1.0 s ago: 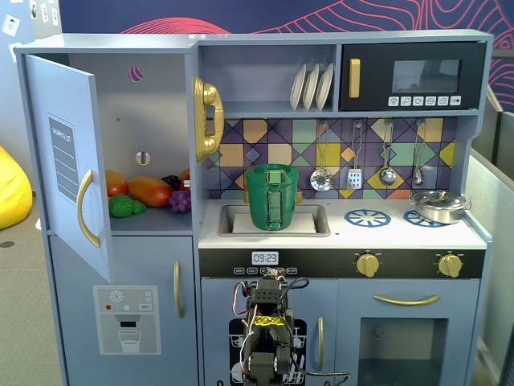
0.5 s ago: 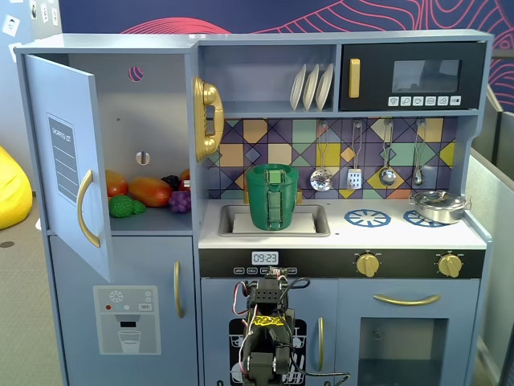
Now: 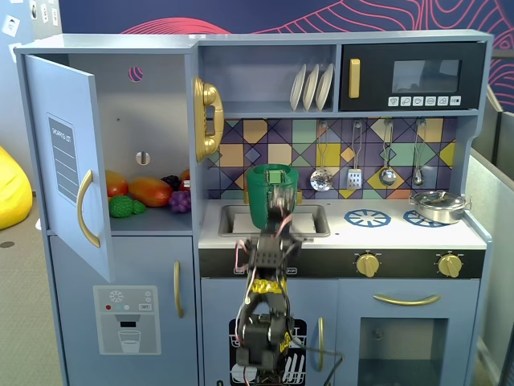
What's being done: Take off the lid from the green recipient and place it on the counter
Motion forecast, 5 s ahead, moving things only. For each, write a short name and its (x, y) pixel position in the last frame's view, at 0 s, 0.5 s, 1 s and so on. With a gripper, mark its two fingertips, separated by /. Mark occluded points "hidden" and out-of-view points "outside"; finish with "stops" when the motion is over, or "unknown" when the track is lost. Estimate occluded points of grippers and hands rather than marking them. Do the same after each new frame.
green plastic lid: (272, 175) (272, 175) (272, 175) (271, 175) (271, 175) (312, 152) (331, 181) (350, 211) (357, 223) stops
black robot gripper: (283, 217)/(283, 212) (280, 193)/(280, 175) (277, 184)/(277, 168) (273, 179)/(272, 168) (272, 178)/(271, 172) (308, 158)/(306, 151) (327, 186)/(325, 180) (346, 215)/(344, 208) (332, 241)/(331, 234) (298, 264)/(297, 258) (270, 284)/(270, 278)

